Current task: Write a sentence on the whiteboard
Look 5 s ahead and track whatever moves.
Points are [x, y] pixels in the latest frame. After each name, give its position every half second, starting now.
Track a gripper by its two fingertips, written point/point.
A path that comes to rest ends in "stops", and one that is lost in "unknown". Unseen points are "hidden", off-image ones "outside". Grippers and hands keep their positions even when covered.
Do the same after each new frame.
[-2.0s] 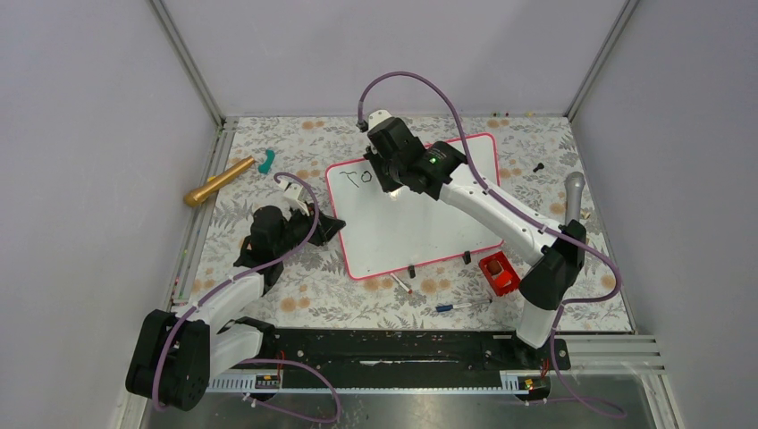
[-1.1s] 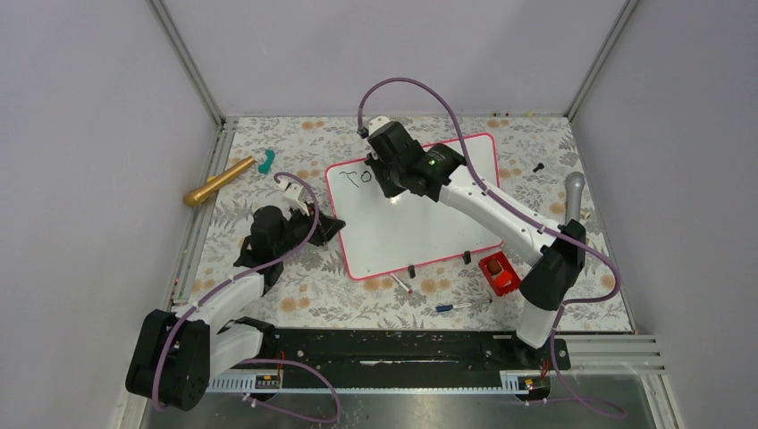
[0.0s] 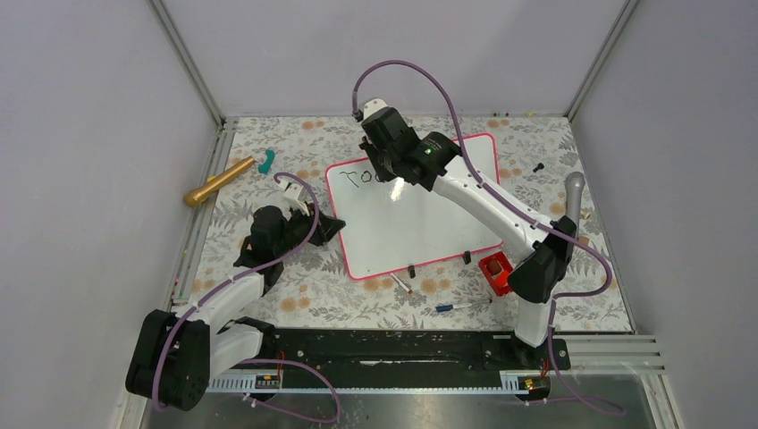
robot's right gripper: [383, 166]/[385, 165] [385, 170]/[387, 169] [392, 181]/[394, 179] [393, 179]/[395, 178] [397, 174]/[399, 173] [398, 173]/[400, 173] [395, 172]/[397, 171] [394, 177]/[396, 176] [397, 176]/[399, 174] [398, 172]/[400, 171] [401, 179]/[403, 178]

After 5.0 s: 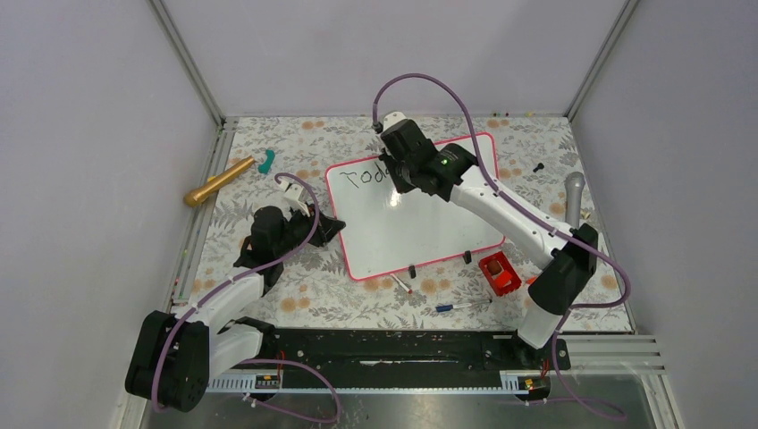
whiteboard marker: [383, 158] [390, 153] [388, 152] [388, 151] [389, 150] [390, 149] [390, 148] [392, 159] [392, 162] [404, 162] [417, 173]
robot's right gripper: [401, 179]/[403, 177] [405, 175]/[408, 174] [404, 171]/[406, 170] [403, 172]/[405, 171] [404, 174]/[406, 173] [408, 171]/[409, 170] [408, 169]/[410, 168] [413, 184]/[415, 183] [407, 187]/[409, 186] [412, 182]/[414, 181] [422, 191]/[424, 191]

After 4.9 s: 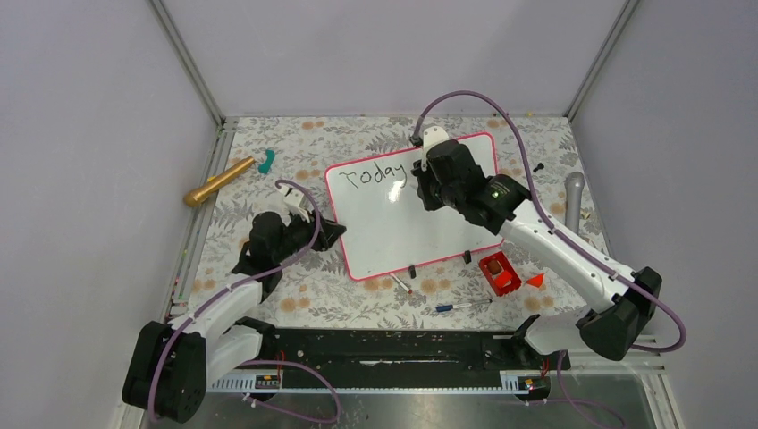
whiteboard marker: [416, 173] [422, 175] [427, 175] [429, 164] [429, 155] [421, 151] [413, 147] [408, 145] [406, 142] [407, 143] [414, 141]
robot's right gripper: [421, 191]/[423, 190] [426, 190]/[428, 189] [427, 188]/[429, 187] [434, 179]/[436, 178] [431, 168]/[433, 167] [426, 169]/[428, 168] [416, 162]/[418, 162] [415, 164]/[417, 163] [416, 164]/[418, 163] [418, 164]/[420, 163] [422, 162]/[424, 161]

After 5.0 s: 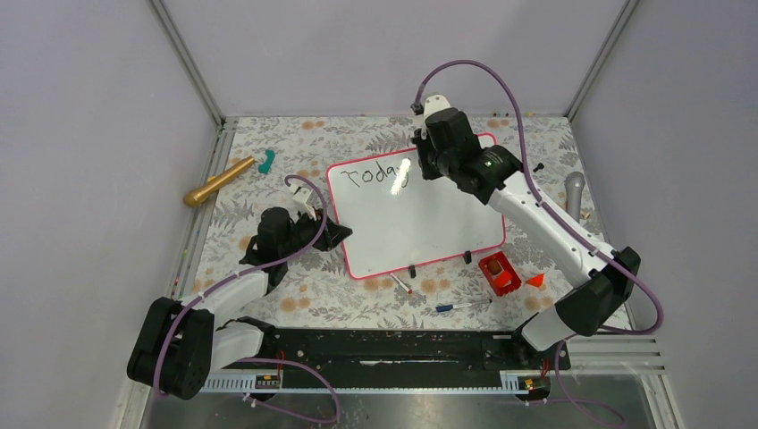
whiteboard marker: [415, 141] [417, 140] [412, 143] [411, 145] [411, 147] [413, 149] [414, 152] [414, 155] [427, 153] [434, 149] [440, 144]
robot's right gripper: [423, 161]/[425, 161] [425, 161]/[427, 160] [422, 165]/[424, 164] [421, 166]/[423, 166] [422, 169]/[424, 168] [426, 173]/[428, 172] [425, 175]/[428, 174] [421, 180]/[423, 179] [435, 172]/[437, 172] [453, 165]/[455, 165] [446, 168]/[448, 167]

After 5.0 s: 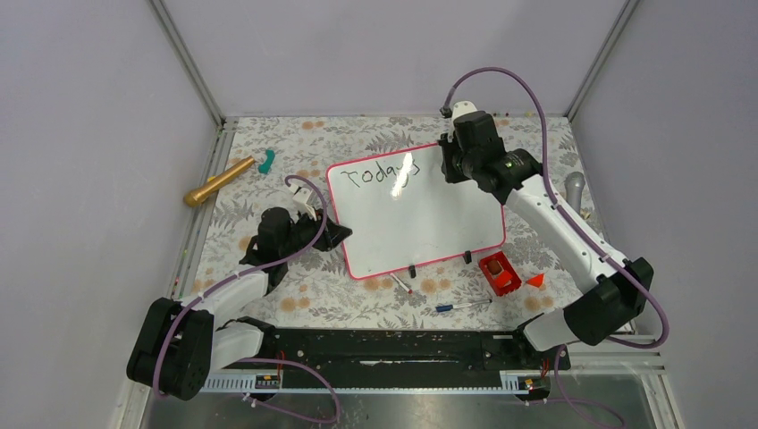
whiteboard marker: [441, 143] [439, 141] [438, 140] [438, 142] [407, 177] [386, 191] [370, 195] [373, 218] hidden hidden hidden
robot's right gripper: [445, 168]/[447, 167] [444, 164]/[446, 163] [443, 164]/[445, 164] [441, 168]/[443, 168] [408, 200]/[410, 199] [393, 211]/[395, 210] [382, 214]/[384, 213] [385, 227]/[387, 226] [383, 221]/[385, 220] [378, 215]/[380, 214] [378, 215]/[380, 213]

